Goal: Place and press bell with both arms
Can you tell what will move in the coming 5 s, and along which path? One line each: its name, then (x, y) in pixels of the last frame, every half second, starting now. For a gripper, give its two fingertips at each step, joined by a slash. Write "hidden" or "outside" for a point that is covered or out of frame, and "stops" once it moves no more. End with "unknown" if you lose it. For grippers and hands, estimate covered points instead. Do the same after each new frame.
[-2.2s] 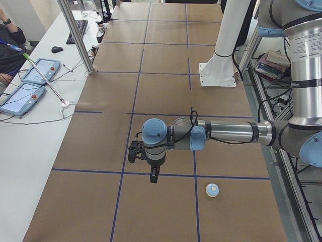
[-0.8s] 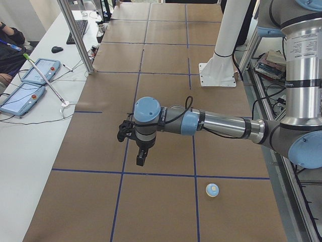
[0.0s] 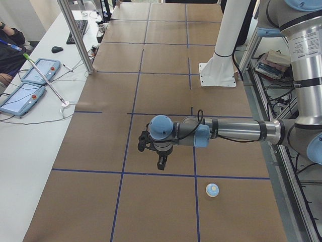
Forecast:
robot's left gripper: (163, 166)/(168, 149) (174, 176)/(177, 159) (185, 183)/(188, 167) (195, 196)/(197, 179) (200, 196)/(202, 179) (205, 197)/(207, 181) (207, 197)/(209, 181) (208, 197)/(211, 181) (209, 198)/(212, 182) stops

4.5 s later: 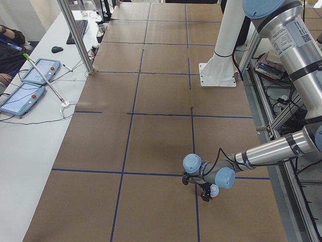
small blue bell: (212, 190) (212, 190) (212, 190) (213, 190) (208, 184) (199, 173) (183, 160) (168, 142) (152, 123) (149, 104) (151, 88)
robot's left gripper: (210, 198)/(213, 182) (211, 198)/(214, 183) (211, 198)/(214, 183) (212, 197)/(214, 185) (209, 193)/(212, 182) (197, 180)/(200, 169) (182, 167)/(185, 157) (164, 150)/(167, 140) (149, 129)/(152, 120) (147, 110)/(150, 102) (151, 94)/(152, 87)

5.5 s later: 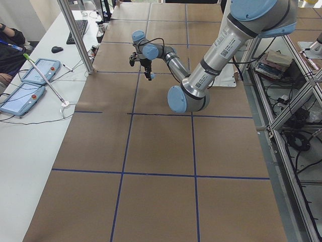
small blue bell: (151, 76) (152, 71) (152, 68) (151, 70) (152, 70) (152, 71) (152, 72) (152, 72) (152, 72) hidden hidden
robot's left gripper: (150, 80)/(151, 74) (152, 74)/(152, 68) (152, 73)/(152, 68) (152, 74)/(152, 68) (152, 75)/(153, 69) (153, 75)/(153, 70) (153, 75)/(153, 68) (151, 74)/(151, 66) (149, 77)/(150, 69) (148, 83)/(149, 74) (134, 99)/(139, 89)
robot's right gripper: (167, 4)/(166, 1) (167, 4)/(166, 1) (167, 4)/(166, 1) (167, 4)/(166, 1) (167, 4)/(166, 1) (167, 4)/(166, 1) (167, 4)/(166, 1) (166, 4)/(165, 0) (164, 3)/(162, 0) (161, 9)/(160, 6) (157, 21)/(156, 18)

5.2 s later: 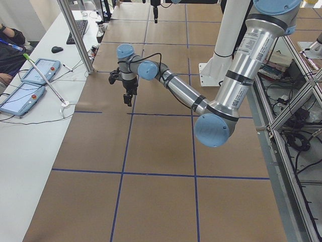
robot's left gripper: (130, 107)/(135, 96) (124, 141)/(130, 126) (130, 171)/(135, 153) (141, 179)/(144, 160) (142, 179)/(144, 160) stops
robot's right gripper: (157, 26)/(156, 23) (160, 36)/(160, 32) (159, 46)/(159, 41) (155, 57)/(156, 53) (156, 61)/(156, 61) (154, 63)/(154, 63) (153, 67)/(153, 67) (152, 68)/(152, 68) stops

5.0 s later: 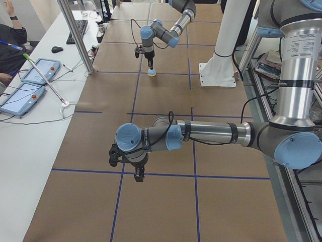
robot's left gripper: (142, 177)/(144, 157) (142, 177)/(144, 157) (142, 177)/(144, 157) (142, 177)/(144, 157) (142, 177)/(144, 157) (142, 177)/(144, 158) (142, 178)/(144, 159) (141, 178)/(143, 159) (146, 180)/(148, 161) (152, 184)/(154, 166) (154, 185)/(156, 166)
robot's right gripper: (152, 71)/(152, 71) (152, 71)/(152, 71) (152, 71)/(152, 71) (151, 71)/(151, 71) (147, 66)/(147, 66) (142, 54)/(143, 51) (139, 36)/(138, 30) (147, 15)/(145, 10) (161, 3)/outside (166, 4)/outside (166, 4)/(165, 0)

